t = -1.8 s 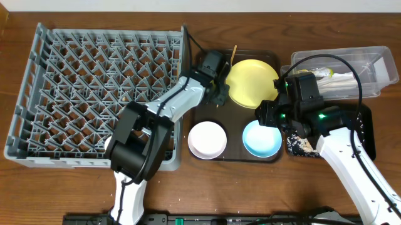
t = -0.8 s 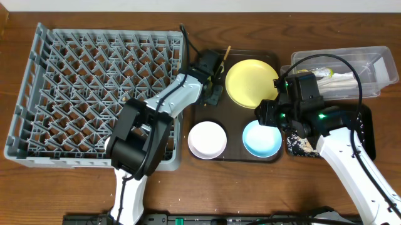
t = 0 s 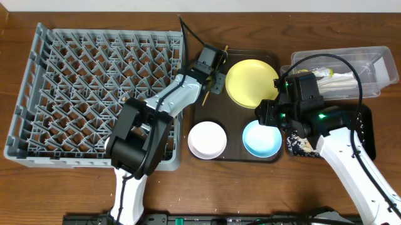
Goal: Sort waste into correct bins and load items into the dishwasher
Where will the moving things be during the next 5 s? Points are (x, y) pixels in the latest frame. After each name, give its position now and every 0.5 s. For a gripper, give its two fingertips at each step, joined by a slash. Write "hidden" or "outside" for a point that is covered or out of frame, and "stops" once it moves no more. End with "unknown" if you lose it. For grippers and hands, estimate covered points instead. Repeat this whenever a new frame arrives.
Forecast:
wooden chopstick: (215, 76) (216, 76) (197, 82) (179, 88) (170, 96) (168, 105) stops
light blue bowl: (262, 138) (262, 138) (262, 138) (262, 138) (262, 138) (262, 138) (262, 138) (262, 138) (260, 139) (257, 140) (235, 126)
robot's left gripper: (210, 76)/(219, 79) (213, 81)/(214, 81) (210, 76)/(211, 77) (176, 86)/(178, 87) (170, 96)/(172, 96) (166, 100)/(172, 101) (172, 88)/(184, 89) (208, 106)/(220, 111) (237, 122)/(250, 129) (240, 131)/(247, 135) (245, 132)/(246, 132)
robot's right gripper: (257, 111)/(273, 113) (256, 111)/(273, 113) (257, 111)/(273, 113) (256, 111)/(273, 113) (257, 111)/(274, 113) (257, 111)/(274, 113) (257, 110)/(274, 113) (270, 105)/(288, 109) (311, 101)/(338, 118) stops

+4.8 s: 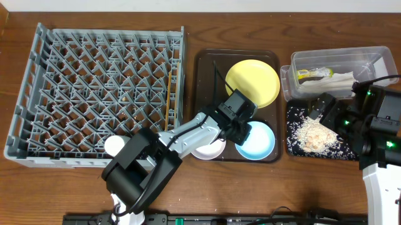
wooden chopstick: (168, 107) (168, 107) (168, 107) (168, 107) (168, 107) hidden (180, 116) (189, 121) stops
light blue bowl: (255, 141) (204, 103) (154, 66) (138, 77) (146, 82) (156, 83) hidden (197, 106) (191, 111) stops
pale pink bowl: (207, 140) (207, 140) (207, 140) (207, 140) (207, 140) (207, 140) (212, 141) (221, 142) stops
yellow plate: (253, 84) (253, 84) (253, 84) (253, 84) (253, 84) (253, 84) (259, 85) (268, 88) stops
grey dishwasher rack: (100, 97) (100, 97) (100, 97) (100, 97) (100, 97) (102, 98) (112, 101) (123, 104) stops
dark brown serving tray: (236, 106) (236, 106) (236, 106) (236, 106) (236, 106) (236, 106) (243, 107) (253, 110) stops
clear plastic bin: (340, 73) (340, 73) (340, 73) (340, 73) (340, 73) (340, 73) (345, 74) (354, 76) stops
black tray with rice: (330, 131) (330, 131) (330, 131) (330, 131) (330, 131) (330, 131) (335, 131) (342, 133) stops
robot's left gripper: (244, 133)/(245, 133) (247, 111)/(248, 112) (137, 75)/(138, 75) (124, 77)/(125, 78) (137, 79)/(137, 79) (143, 95)/(151, 98) (157, 103)/(168, 105) (174, 108)/(175, 108) (153, 102)/(164, 102) (157, 101)/(170, 100) (165, 105)/(176, 106)

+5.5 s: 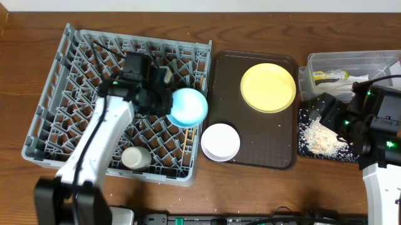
wooden chopstick: (189, 121) (189, 121) hidden hidden hidden (190, 120) (190, 120) (190, 120) (179, 119) (172, 115) (169, 115)
light blue bowl: (187, 108) (149, 86) (156, 87) (175, 94) (181, 100) (225, 84) (262, 71) (273, 74) stops
grey dishwasher rack: (123, 104) (123, 104) (123, 104) (123, 104) (124, 104) (124, 104) (124, 104) (124, 104) (117, 95) (109, 93) (99, 107)
robot's left gripper: (168, 103)/(169, 104) (123, 90)/(124, 90) (150, 88)/(151, 88) (165, 91)/(169, 93) (170, 104)/(179, 109) (185, 113)/(186, 114) (190, 101)/(197, 103) (199, 94)/(210, 99) (192, 95)/(195, 95) (186, 90)/(188, 90) (175, 87)/(178, 86)

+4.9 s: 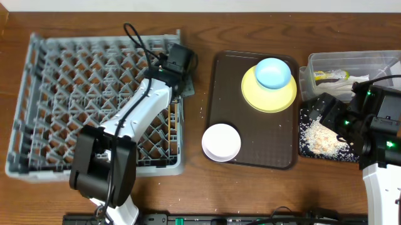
wooden chopstick: (169, 115) (168, 115) (166, 113) (166, 113) (166, 113) (166, 113) (165, 111) (161, 107) stops
grey dishwasher rack: (99, 106) (98, 108) (95, 104) (95, 103) (95, 103) (95, 103) (95, 100) (95, 91) stops
robot's left gripper: (176, 89)/(180, 88) (175, 86)/(177, 87) (174, 86)/(177, 86) (170, 87)/(181, 90) (167, 88)/(180, 89) (177, 106)/(178, 106) (174, 104)/(176, 104) (168, 101)/(173, 102) (166, 101)/(179, 101) (199, 63)/(212, 65) (238, 58)/(250, 62)

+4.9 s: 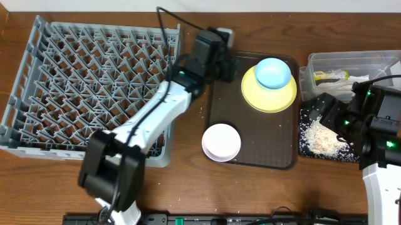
light blue bowl: (273, 74) (273, 74) (273, 74) (273, 74) (270, 75) (265, 84) (253, 81) (241, 76) (203, 65) (165, 54) (145, 52)
robot's left gripper: (229, 58)/(241, 61) (256, 80)/(267, 84) (253, 82)/(263, 85) (254, 73)/(264, 74) (250, 79)/(260, 79) (251, 83)/(254, 84) (252, 83)/(252, 83) (215, 66)/(217, 66) (123, 37)/(124, 37) (122, 42)/(123, 42) (135, 46)/(135, 46)

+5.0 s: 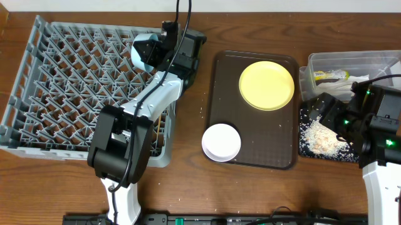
light blue bowl: (145, 52) (149, 57) (156, 63) (159, 67) (161, 69) stops
pale pink bowl: (221, 142) (221, 142) (221, 142) (221, 142) (222, 143) (226, 143) (236, 143) (229, 137) (177, 106) (145, 90) (145, 95)
robot's left gripper: (135, 46)/(135, 46) (147, 47)/(149, 49) (166, 53)/(174, 60) (201, 82)/(214, 90) (202, 125)/(217, 129) (213, 143)/(219, 144) (218, 144)/(228, 147) (221, 144)/(222, 144) (160, 95)/(161, 95) (116, 87)/(117, 87) (130, 92)/(131, 92)

